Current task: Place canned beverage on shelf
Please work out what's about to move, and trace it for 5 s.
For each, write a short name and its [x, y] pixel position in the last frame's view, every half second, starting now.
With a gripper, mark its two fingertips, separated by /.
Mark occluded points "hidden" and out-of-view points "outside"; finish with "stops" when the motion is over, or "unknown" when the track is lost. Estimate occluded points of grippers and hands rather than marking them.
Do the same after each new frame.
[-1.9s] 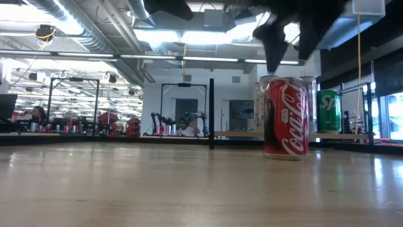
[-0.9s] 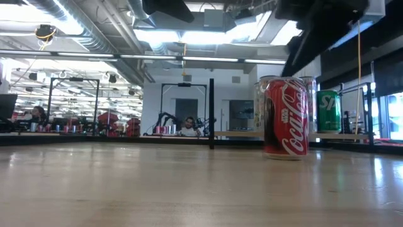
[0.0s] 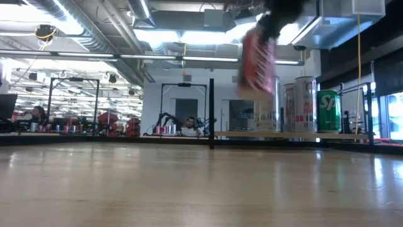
red Coca-Cola can: [258, 64] [239, 64] [236, 90] [234, 107] [233, 110] stops
robot's right gripper: [261, 48]/[254, 57] [237, 49]/[240, 54] [233, 84]/[236, 86] [229, 99]/[232, 100] [228, 99]/[231, 101] [232, 83]/[236, 87] [242, 22]/[236, 42] [301, 34]/[278, 64] [311, 27]/[284, 62] [308, 32]/[281, 64] [306, 30]/[280, 63]

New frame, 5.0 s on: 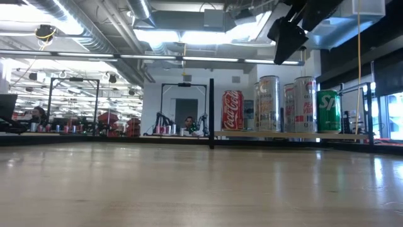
red Coca-Cola can: hidden hidden hidden hidden [98, 93] [146, 94] [160, 104] [177, 107] [185, 109] stops
robot's left gripper: outside outside outside outside [111, 78]/[97, 59] [145, 82]/[128, 71] [164, 98]/[131, 88] [196, 75]/[163, 67] [205, 73]/[175, 64] outside outside
robot's right gripper: [306, 30]/[280, 63] [304, 24]/[277, 59] [310, 32]/[284, 65] [319, 15]/[295, 45] [332, 28]/[310, 43] [304, 47]/[298, 55] [308, 49]/[301, 58] [308, 49]/[300, 57] [309, 49]/[299, 57] [285, 27]/[280, 44] outside/[222, 30]

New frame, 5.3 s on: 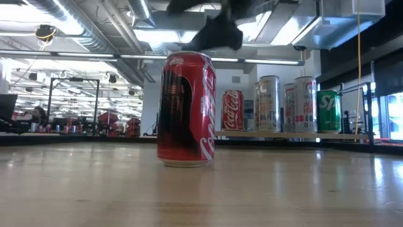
red Coca-Cola can: [186, 110] [187, 110] [195, 109] [228, 87] [240, 93] [240, 100] [238, 106] stops
robot's left gripper: outside outside outside outside outside outside outside [55, 0]/outside outside outside [167, 11]/[167, 11]
robot's right gripper: [173, 11]/[186, 49] [168, 62]/[185, 88] [175, 71]/[188, 86] [212, 53]/[220, 64] [225, 69]/[234, 72] [225, 86]/[238, 90] [223, 88]/[238, 92] [224, 84]/[240, 88] [226, 21]/[232, 32] outside [271, 39]/[271, 41]

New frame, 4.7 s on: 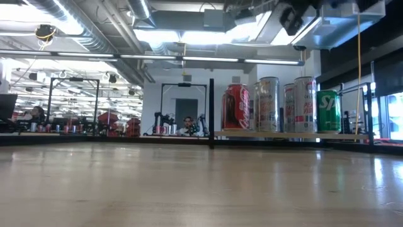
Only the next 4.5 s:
robot's left gripper: outside [167, 20]/[167, 20] [155, 22]/[155, 22] [122, 57]/[121, 57] [104, 49]/[103, 48] [94, 47]/[93, 47] stops
robot's right gripper: outside [273, 44]/[272, 46] [295, 41]/[294, 43] [299, 55]/[298, 57] [304, 51]/[303, 52] [315, 61]/[314, 62] [315, 69]/[314, 71] stops

